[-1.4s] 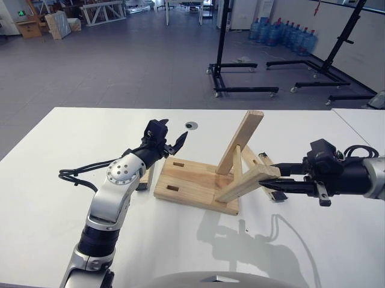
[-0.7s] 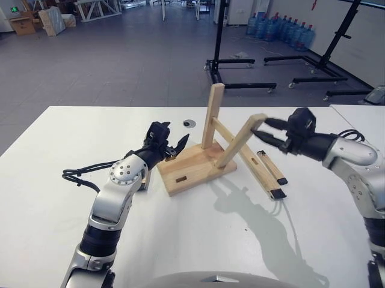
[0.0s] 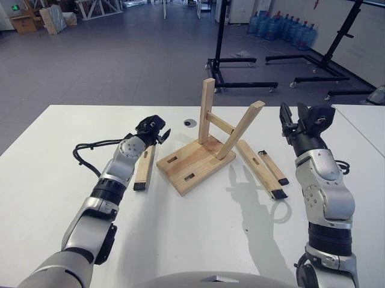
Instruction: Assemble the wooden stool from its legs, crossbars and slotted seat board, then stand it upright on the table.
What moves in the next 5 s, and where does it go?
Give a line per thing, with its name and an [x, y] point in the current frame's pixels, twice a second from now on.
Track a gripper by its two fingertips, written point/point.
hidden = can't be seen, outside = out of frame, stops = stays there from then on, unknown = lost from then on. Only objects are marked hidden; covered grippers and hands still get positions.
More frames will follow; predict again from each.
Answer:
wooden seat board with two attached legs: [204, 151] [196, 150] [187, 149] [179, 149] [185, 153] stops
slotted wooden leg: [146, 166] [141, 163] [137, 161] [132, 159] stops
short wooden crossbar with black ends: [273, 168] hidden hidden hidden hidden [273, 168] [275, 159] [287, 117] [234, 81] [203, 91] [194, 99]
left gripper: [156, 120]/[171, 128] [150, 124]/[165, 136] [144, 128]/[158, 143] [138, 131]/[152, 150] [156, 136]/[169, 151] [147, 118]/[165, 128] [146, 110]/[165, 118] [145, 96]/[165, 99] [173, 62]/[186, 59] [182, 60]/[196, 56] [182, 64]/[194, 61]
right gripper: [283, 103]/[299, 103] [271, 112]/[286, 111] [259, 122]/[274, 120] [248, 131]/[261, 129] [257, 141]/[270, 139] [281, 162]/[292, 160] [276, 171]/[286, 167] [286, 129]/[298, 126] [237, 102]/[249, 93] [207, 110]/[219, 101] [198, 117]/[210, 108]

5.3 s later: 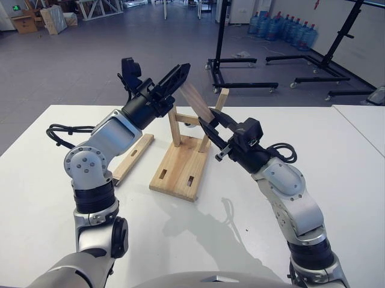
slotted wooden leg: [133, 158] [131, 158] [129, 159] [131, 163] [134, 164] [134, 164] [135, 165] [134, 164] [135, 164] [136, 163] [139, 165]
short wooden crossbar with black ends: [194, 100] [159, 120] [126, 140] [128, 145] [131, 144] [131, 145] [131, 146] [132, 145] [134, 145] [134, 145] [138, 147]
left gripper: [181, 66]/[189, 64] [150, 94]/[157, 93] [120, 121]/[126, 121] [123, 129]/[128, 129] [130, 150]/[140, 150] [119, 111]/[136, 113] [124, 108]/[141, 110] [124, 86]/[144, 89] [102, 111]/[131, 122] [121, 159]/[143, 170] [127, 170]/[142, 179]
right gripper: [198, 117]/[210, 108] [206, 119]/[219, 110] [214, 121]/[228, 112] [213, 122]/[227, 112] [212, 121]/[226, 112] [211, 122]/[225, 112] [208, 124]/[222, 114] [206, 125]/[220, 116] [218, 129]/[232, 121] stops

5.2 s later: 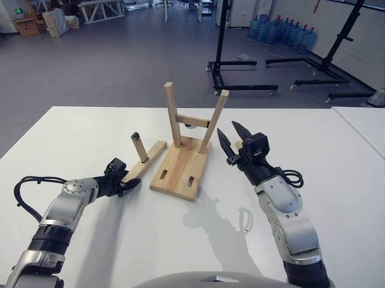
wooden seat board with two attached legs: [185, 153] [185, 153] [185, 153] [185, 153] [185, 153] [185, 153] [189, 153] [194, 154] [196, 154] [199, 153] [200, 153]
slotted wooden leg: [140, 166] [113, 81] [208, 70] [226, 100] [227, 104] [233, 104] [250, 123] [249, 143] [252, 145] [243, 148] [250, 145]
short wooden crossbar with black ends: [140, 148] [97, 64] [194, 62] [212, 97] [208, 96] [214, 95] [229, 115] [225, 142] [227, 149] [217, 157] [226, 155]
left gripper: [128, 171]/[141, 179] [99, 102]/[117, 104] [173, 88]/[188, 103] [190, 110]/[200, 127] [191, 117]/[203, 134] [183, 111]/[195, 133] [151, 137]/[161, 153] [158, 144]/[169, 159] [132, 96]/[153, 102] [131, 99]/[151, 104] [132, 101]/[152, 106]
right gripper: [218, 128]/[232, 121] [220, 120]/[233, 112] [239, 74]/[248, 78] [252, 67]/[261, 71] [256, 68]/[263, 73] [263, 72]/[271, 76] [274, 92]/[282, 96] [263, 113]/[272, 116] [261, 117]/[273, 121] [245, 122]/[261, 127] [246, 126]/[266, 131]

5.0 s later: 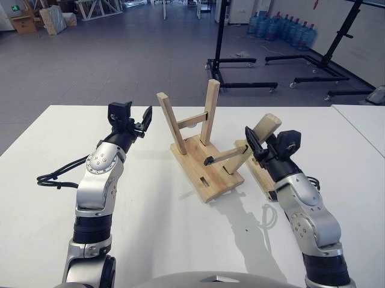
slotted wooden leg: [250, 145] [247, 147] [245, 148] stops
slotted wooden leg: [258, 169] [258, 169] [258, 169] [257, 169] [257, 169] [257, 169] [238, 143] [207, 99] [189, 73] [182, 87] [157, 80]
short wooden crossbar with black ends: [226, 155] [221, 155] [216, 156] [212, 157] stops
left gripper: [132, 101]/[152, 106] [133, 103]/[153, 107] [134, 105]/[154, 108] [135, 107]/[155, 109] [133, 109]/[154, 112] [132, 112]/[152, 114] [139, 89]/[157, 88] [151, 49]/[166, 44] [158, 29]/[171, 23] [153, 39]/[167, 33] [129, 43]/[143, 37]
right gripper: [246, 126]/[266, 131] [259, 95]/[279, 101] [273, 63]/[291, 71] [281, 49]/[299, 56] [272, 105]/[288, 108] [262, 161]/[277, 159] [245, 165]/[260, 159] [221, 135]/[239, 124] [207, 117]/[227, 104] [202, 127]/[220, 113] [222, 113]/[241, 102]

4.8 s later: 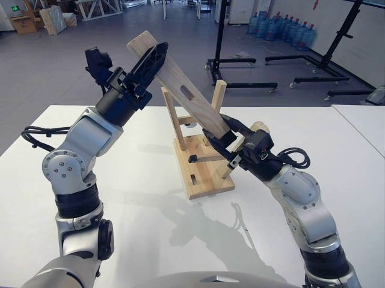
wooden seat board with two attached legs: [199, 152] [200, 152] [198, 152] [188, 152] [188, 153] [190, 154] [191, 155] [191, 155] [191, 156] [191, 157] [196, 149]
slotted wooden leg: [242, 150] [244, 150] [240, 152] [212, 162] [209, 163] [209, 165] [209, 166] [208, 166] [206, 167] [203, 168] [204, 154]
slotted wooden leg: [182, 88] [120, 67] [96, 73] [119, 89] [123, 93] [134, 117] [145, 141] [146, 143] [147, 145] [151, 147] [155, 133]
short wooden crossbar with black ends: [212, 157] [213, 157] [208, 157] [182, 158] [180, 158] [180, 159] [180, 159] [179, 159] [177, 160] [176, 160] [178, 147]
left gripper: [155, 47]/[167, 43] [91, 36]/[106, 29] [72, 46]/[87, 41] [99, 65]/[113, 59] [107, 70]/[120, 64] [116, 94]/[128, 89] [125, 118]/[136, 113] [128, 120]/[140, 115] [131, 122]/[144, 118] [138, 127]/[153, 122] [147, 130]/[161, 132]
right gripper: [203, 128]/[220, 114] [250, 91]/[272, 84] [247, 116]/[266, 113] [230, 108]/[243, 101] [211, 163]/[223, 143] [208, 162]/[221, 147] [205, 161]/[219, 150] [203, 161]/[217, 150] [202, 163]/[215, 152] [198, 161]/[212, 151] [199, 143]/[214, 134]

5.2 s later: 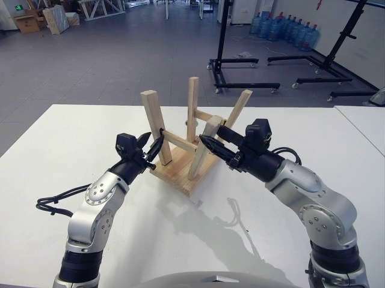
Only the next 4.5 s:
wooden seat board with two attached legs: [198, 146] [200, 154] [200, 154] [197, 152] [194, 151] [178, 154] [164, 157] [164, 157] [167, 158] [175, 160]
slotted wooden leg: [205, 148] [205, 166] [206, 166] [207, 163] [209, 160] [207, 142] [204, 125] [204, 125] [208, 127] [219, 134]
slotted wooden leg: [157, 127] [156, 143] [156, 143] [156, 143] [156, 143] [184, 151] [212, 158] [212, 158] [216, 152] [225, 137]
short wooden crossbar with black ends: [179, 142] [179, 158] [179, 158] [181, 156] [182, 155] [193, 148] [204, 142] [204, 142] [206, 142] [212, 142]
left gripper: [151, 132]/[164, 136] [135, 118]/[163, 124] outside outside [94, 32]/[123, 18] [88, 85]/[114, 80] [103, 149]/[120, 158] [139, 168]/[147, 182] [147, 165]/[154, 173] [151, 150]/[157, 150]
right gripper: [199, 136]/[215, 127] [197, 169]/[212, 154] [232, 0]/[265, 0] [225, 61]/[249, 56] [218, 123]/[233, 112] [218, 167]/[228, 155] [217, 184]/[224, 174] [206, 180]/[211, 169] [202, 170]/[209, 163] [214, 158]/[220, 156]

